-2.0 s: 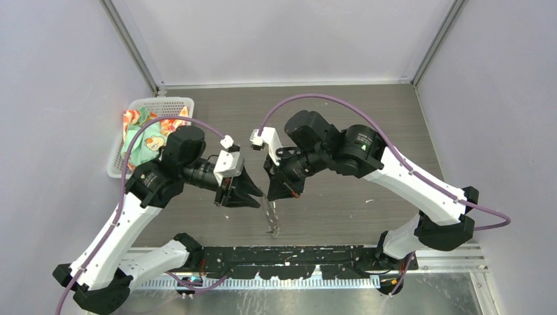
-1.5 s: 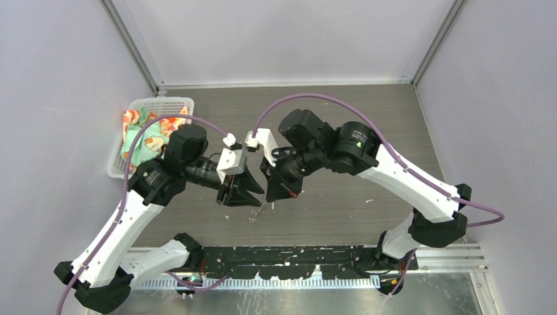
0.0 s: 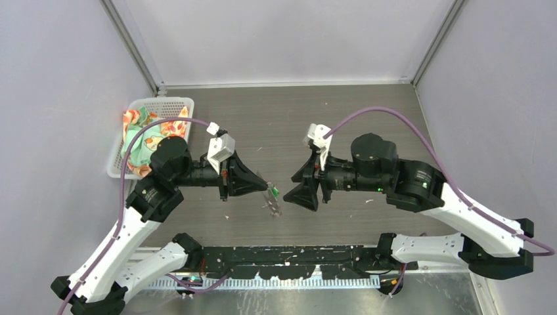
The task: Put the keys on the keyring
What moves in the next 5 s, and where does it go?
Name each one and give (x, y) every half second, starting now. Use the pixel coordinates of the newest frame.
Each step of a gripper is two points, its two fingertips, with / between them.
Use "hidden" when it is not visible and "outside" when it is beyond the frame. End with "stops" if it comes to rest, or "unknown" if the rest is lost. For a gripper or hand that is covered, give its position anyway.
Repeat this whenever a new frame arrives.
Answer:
key with blue tag: (274, 214) (277, 216) (281, 224) (282, 228) (281, 225) (281, 223) (281, 220) (282, 218) (267, 218) (275, 202) (277, 212)
robot's right gripper: (284, 196)/(290, 179) (275, 187)/(278, 180) (276, 187)/(279, 181) (275, 190)/(275, 190) (275, 198)/(276, 196) (270, 206)/(281, 182) (281, 192)/(296, 171) (285, 175)/(302, 165) (279, 195)/(296, 179) (277, 194)/(288, 182) (273, 188)/(280, 180)

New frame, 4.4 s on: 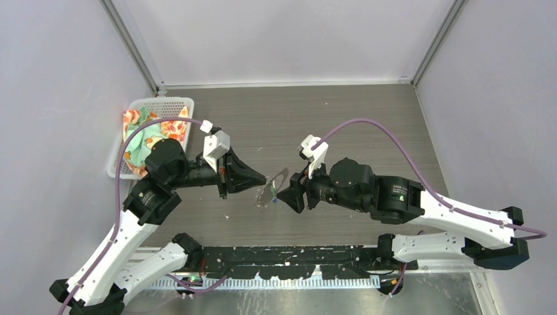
large metal keyring plate: (272, 187) (272, 191) (270, 193) (266, 195) (270, 196) (267, 195) (267, 201) stops
key with green tag: (273, 186) (273, 183) (273, 183) (273, 184) (269, 192) (271, 191) (268, 195) stops
key with blue tag: (274, 200) (277, 210) (272, 212) (265, 212) (271, 220) (266, 216) (269, 222) (274, 228) (272, 224) (271, 218) (265, 221)
robot's right gripper: (278, 194)/(289, 182) (274, 190)/(281, 182) (274, 182)/(275, 181) (275, 188)/(275, 188) (271, 194)/(273, 192) (284, 193)/(293, 177) (270, 195)/(274, 183) (271, 191)/(273, 184) (268, 192)/(269, 188) (268, 189)/(270, 184) (267, 190)/(267, 190)

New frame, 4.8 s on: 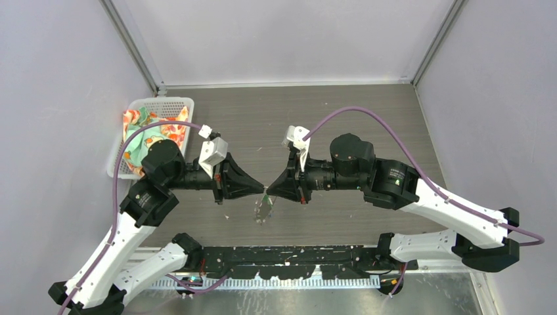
key with blue tag: (264, 219) (269, 224) (274, 228) (280, 230) (281, 228) (260, 224) (262, 222) (263, 221) (274, 217) (268, 216) (271, 221)
robot's left gripper: (264, 188)/(264, 189) (263, 184)/(263, 196) (263, 194)/(262, 201) (263, 195)/(262, 201) (263, 197)/(263, 200) (265, 194)/(265, 195) (270, 181)/(270, 182) stops
robot's right gripper: (268, 188)/(268, 188) (268, 194)/(268, 194) (270, 196)/(270, 196) (267, 199)/(267, 199) (265, 200)/(265, 200) (269, 198)/(272, 191) (280, 196)/(284, 187) (272, 190)/(276, 181) (272, 188)/(273, 186) (271, 197)/(274, 191) (284, 187)/(289, 173)

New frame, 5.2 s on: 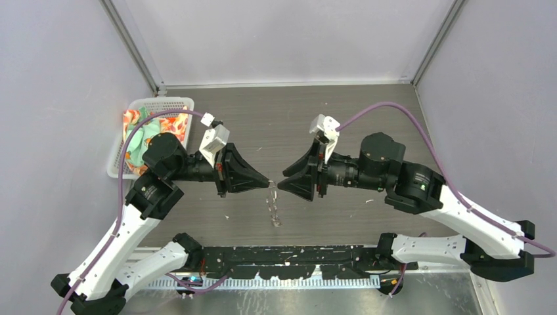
large metal keyring plate: (273, 203) (268, 199) (269, 202) (272, 210) (269, 208) (268, 213) (270, 212) (272, 209) (273, 206) stops
key with green tag: (275, 193) (271, 194) (270, 198) (270, 203) hidden (267, 205) (272, 201) (273, 197) (274, 196) (275, 202) (272, 203)
key with blue tag: (277, 223) (264, 215) (273, 220) (277, 227) (272, 219) (270, 235) (271, 231) (271, 229) (271, 226) (267, 218) (273, 219)
robot's left gripper: (269, 182)/(269, 182) (269, 181)/(269, 182) (267, 180)/(265, 194) (265, 187)/(262, 199) (266, 189)/(264, 198) (265, 194)/(264, 196) (266, 194)/(266, 194) (269, 185)/(269, 185) stops
robot's right gripper: (278, 184)/(282, 172) (271, 183)/(271, 183) (268, 186)/(268, 186) (271, 195)/(271, 195) (269, 198)/(269, 198) (267, 198)/(267, 198) (268, 196)/(271, 189) (281, 192)/(285, 184) (276, 187)/(277, 186) (273, 192)/(273, 192) (274, 196)/(278, 189)

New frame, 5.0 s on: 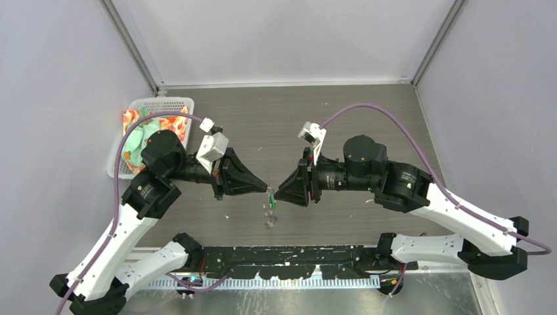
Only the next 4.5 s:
large metal keyring plate: (270, 204) (267, 206) (277, 202) (282, 190) (288, 178) (293, 164) stops
key with green tag: (272, 203) (270, 202) (269, 204) (280, 186) (292, 168) (298, 154) stops
key with blue tag: (273, 219) (263, 227) (271, 225) (282, 216) (292, 206) (291, 193) stops
robot's left gripper: (267, 187)/(267, 188) (267, 187)/(267, 188) (269, 182)/(269, 186) (251, 150)/(265, 171) (209, 157)/(228, 170) (214, 157)/(232, 170) (206, 153)/(225, 159) (204, 160)/(224, 164) (203, 155)/(224, 159) (202, 148)/(223, 153)
robot's right gripper: (275, 195)/(278, 188) (272, 189)/(276, 180) (270, 187)/(270, 187) (283, 173)/(283, 173) (291, 153)/(291, 153) (292, 138)/(304, 139) (330, 141)/(355, 144) (376, 153)/(399, 162) (372, 150)/(395, 158) (371, 148)/(393, 156)

